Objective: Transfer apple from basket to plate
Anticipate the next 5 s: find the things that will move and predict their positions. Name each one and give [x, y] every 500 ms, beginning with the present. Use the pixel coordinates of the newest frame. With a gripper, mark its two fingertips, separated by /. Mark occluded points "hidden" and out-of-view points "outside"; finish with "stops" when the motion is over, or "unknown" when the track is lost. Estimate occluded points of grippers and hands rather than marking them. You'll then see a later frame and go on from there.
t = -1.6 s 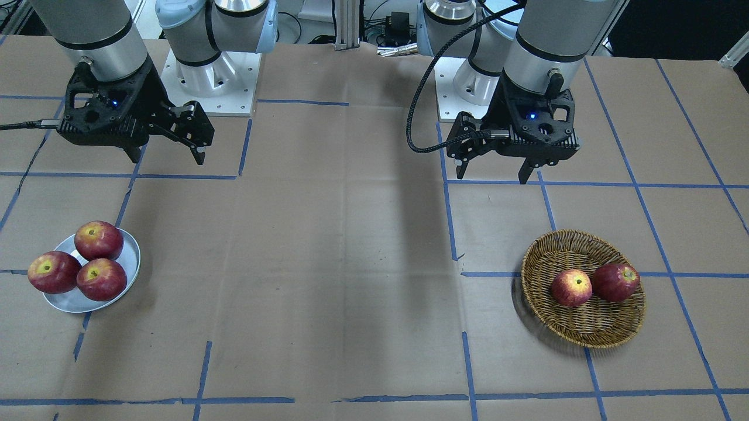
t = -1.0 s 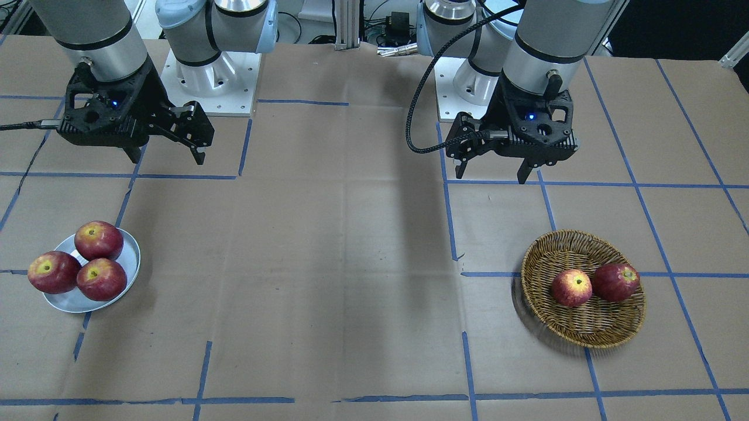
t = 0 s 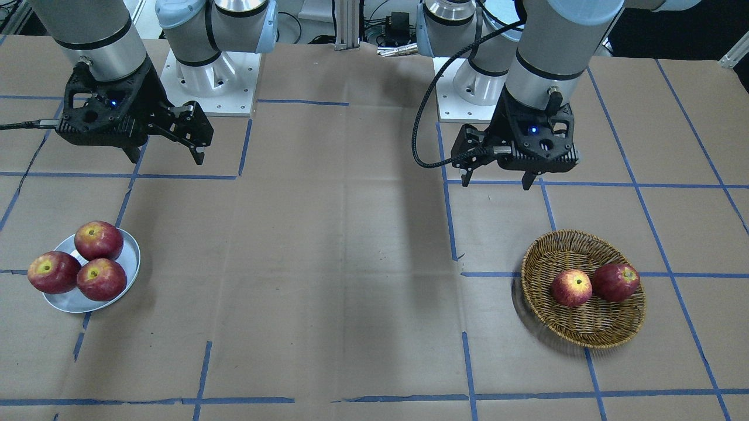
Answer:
red-yellow apple: [571, 288] [571, 288] [571, 288] [571, 288] [571, 288] [571, 288] [552, 285] [515, 280] [438, 272] [356, 263] [343, 267]
robot's left gripper: [524, 190]/[470, 187] [571, 218]/[522, 221] [602, 263]/[557, 266] [604, 289]/[560, 292] [597, 290]/[555, 292] [584, 289]/[552, 290] [582, 291]/[558, 293] [541, 280]/[515, 283] [418, 263]/[392, 267] [353, 263]/[328, 264] [345, 269]/[320, 269]

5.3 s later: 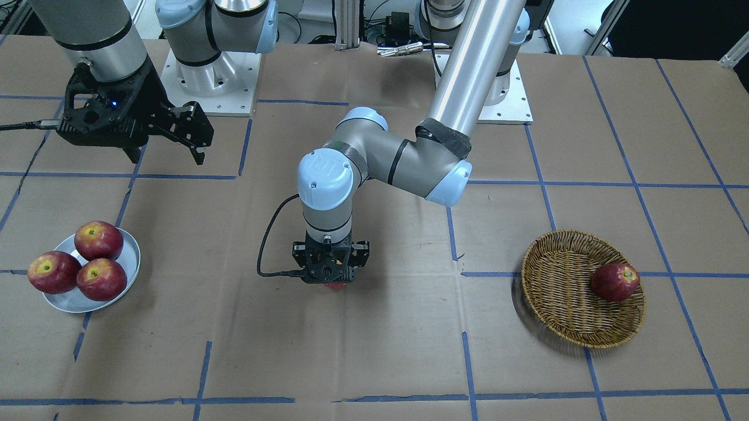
red-yellow apple: [335, 270] [335, 270] [335, 270] [335, 270] [335, 270] [335, 270] [335, 270] [335, 270] hidden hidden [140, 248]
robot's left gripper: [347, 270]/[319, 270] [362, 265]/[318, 264] [436, 210]/[385, 205] [492, 141]/[437, 134] [498, 127]/[443, 119] [495, 126]/[441, 118] [500, 128]/[446, 121] stops
robot's right gripper: [200, 161]/[141, 160] [200, 161]/[141, 160] [200, 162]/[142, 161] [204, 165]/[145, 164] [266, 190]/[211, 188] [337, 231]/[289, 228] [361, 262]/[317, 261] [357, 276]/[315, 274] [344, 280]/[319, 279] [302, 278]/[274, 277] [179, 258]/[148, 257]

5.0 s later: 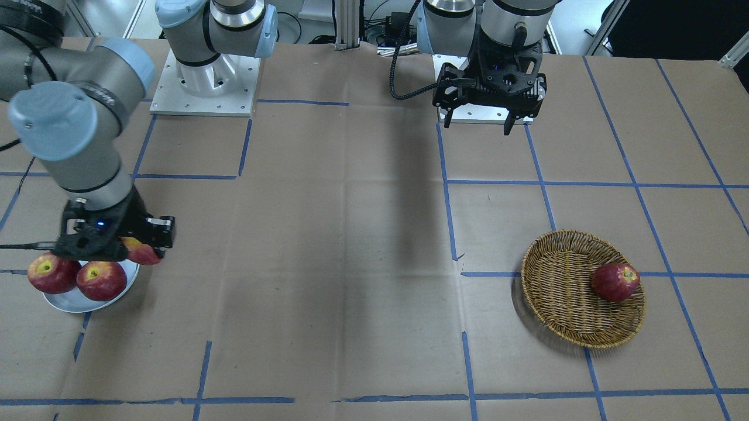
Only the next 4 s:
red-yellow apple: [140, 248] [115, 249] [89, 250] [67, 250] stops
robot's right gripper: [167, 256]/[136, 255] [90, 247]/[59, 249] [79, 255]/[50, 258] [83, 256]/[52, 260] [79, 251]/[26, 257] [98, 222]/[39, 229] [185, 175]/[129, 174] [201, 158]/[144, 155] [202, 156]/[145, 153]

